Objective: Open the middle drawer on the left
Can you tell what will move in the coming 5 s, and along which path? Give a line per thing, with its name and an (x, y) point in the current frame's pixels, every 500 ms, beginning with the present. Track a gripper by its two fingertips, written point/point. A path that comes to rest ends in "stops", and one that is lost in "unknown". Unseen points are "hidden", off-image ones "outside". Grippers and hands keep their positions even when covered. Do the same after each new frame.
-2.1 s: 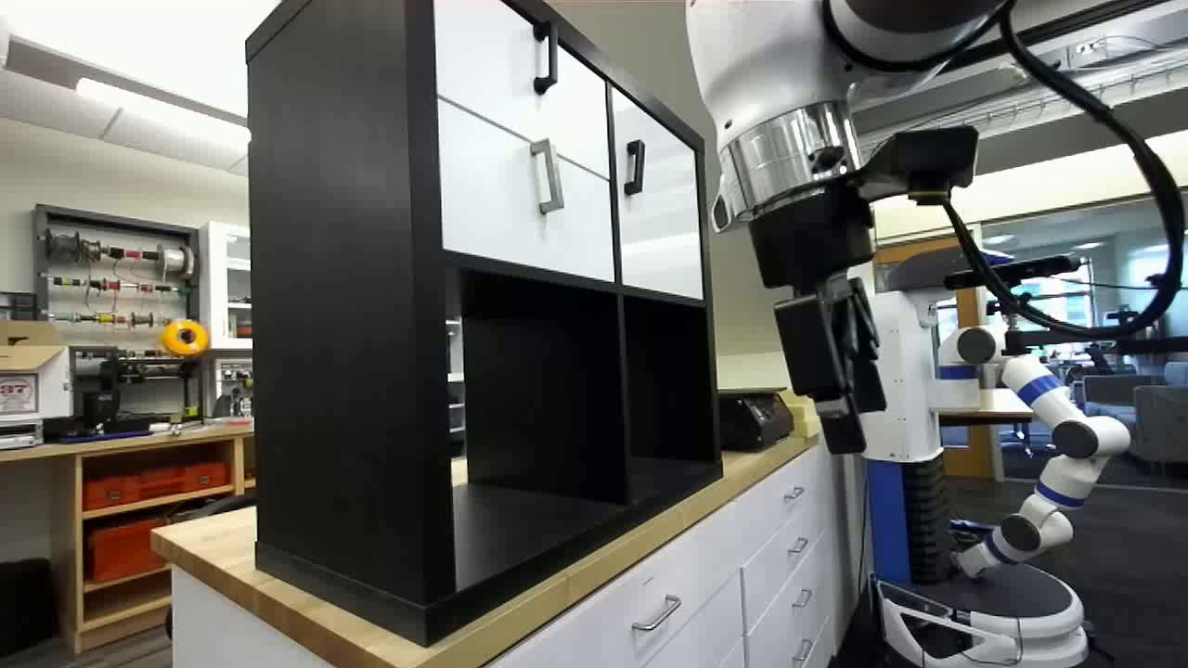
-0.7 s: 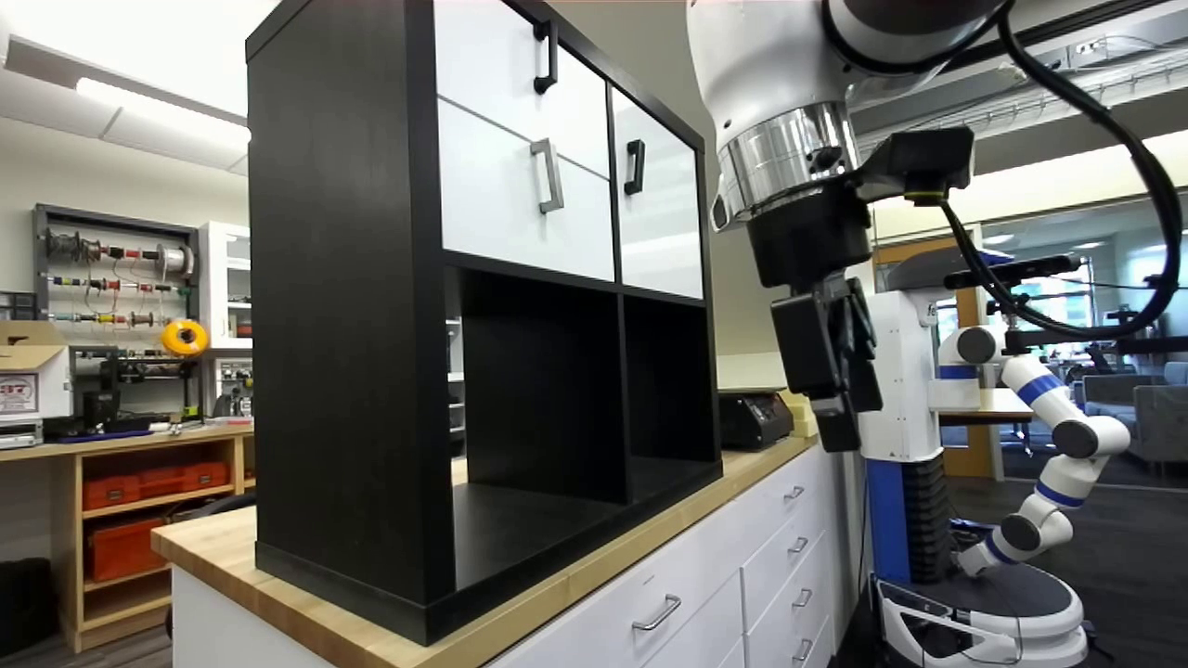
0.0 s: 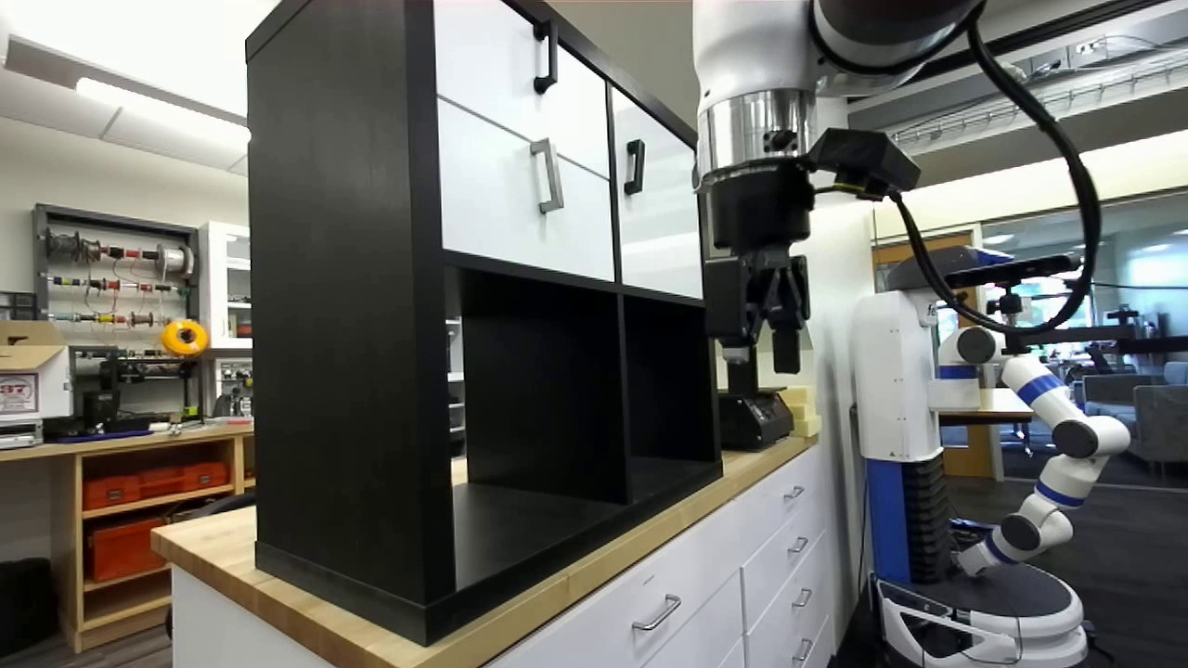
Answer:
gripper: (785, 375)/(745, 396) (730, 320)/(686, 332) (690, 279)/(643, 284) (674, 248)/(626, 250) (674, 248)/(626, 250) (664, 233)/(615, 232) (636, 191)/(585, 182) (607, 166)/(557, 153) (596, 153)/(547, 144) (590, 164)/(540, 158) (582, 165)/(538, 161)

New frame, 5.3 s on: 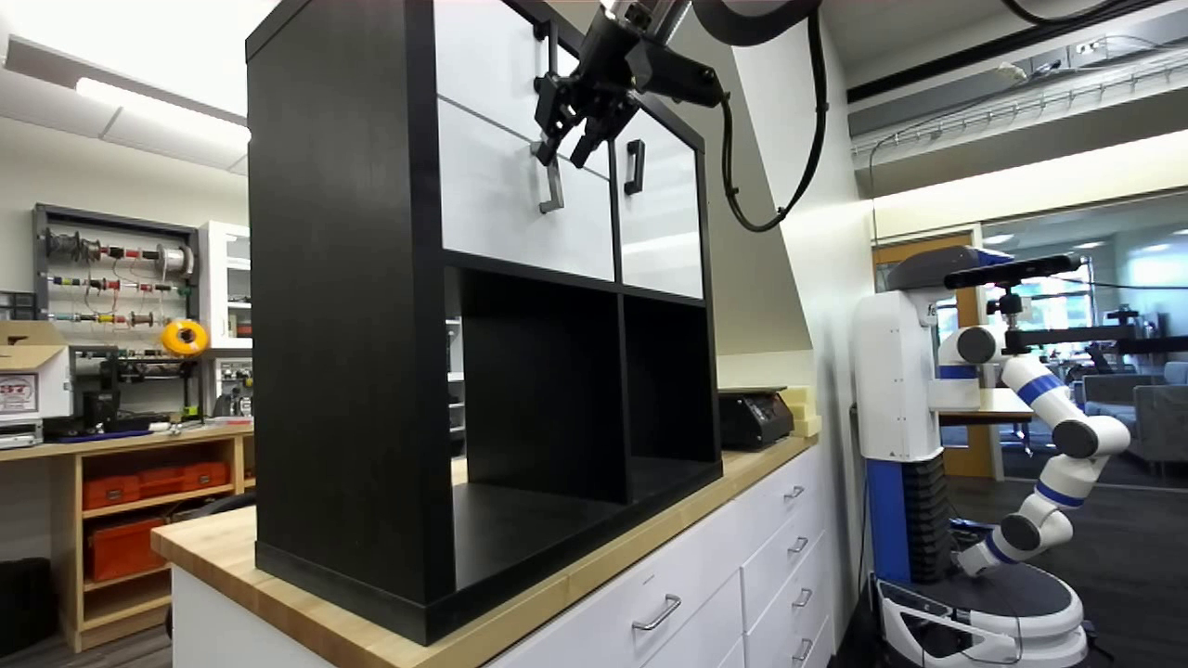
white drawer with silver handle: (529, 189) (529, 189) (529, 189) (532, 188) (535, 187) (539, 185) (557, 178) (583, 170) (605, 161) (620, 156) (620, 156)
gripper: (574, 164)/(543, 162) (559, 166)/(551, 166) (558, 166)/(551, 166) (558, 165)/(551, 165) (563, 163)/(555, 163) (583, 154)/(575, 153) (612, 142)/(605, 141) (659, 125)/(652, 123) (701, 112)/(694, 109) (736, 105)/(723, 99) (775, 103)/(736, 85)

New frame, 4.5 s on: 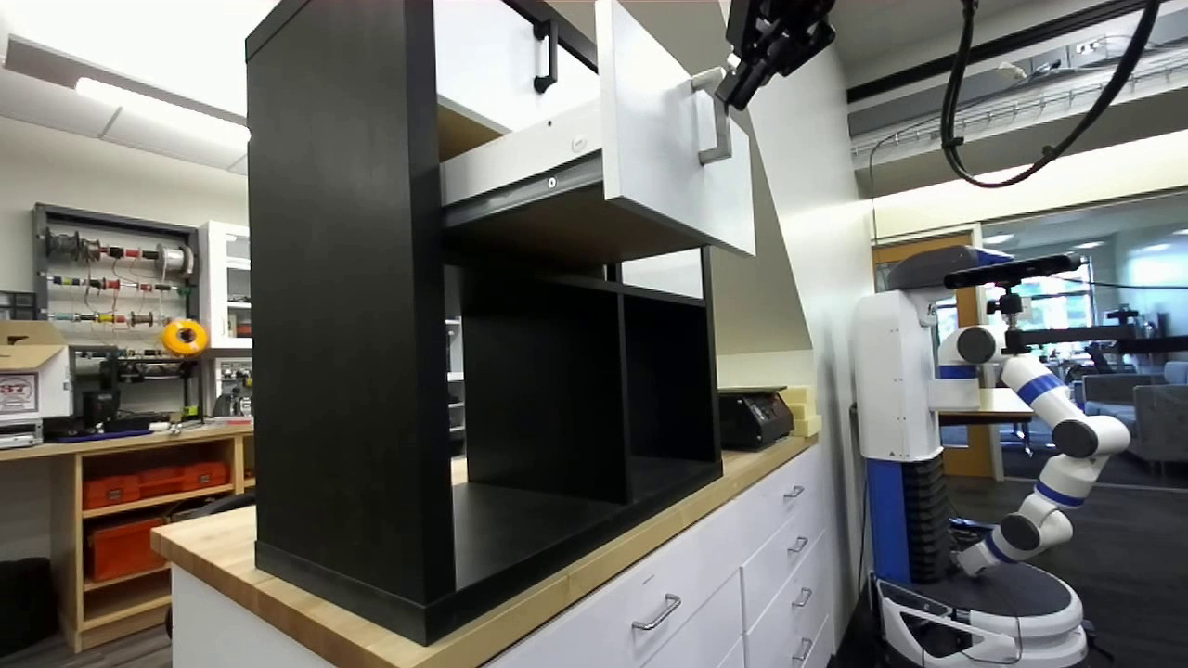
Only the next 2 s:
gripper: (733, 104)/(722, 99) (773, 104)/(735, 87) (802, 91)/(748, 66) stops

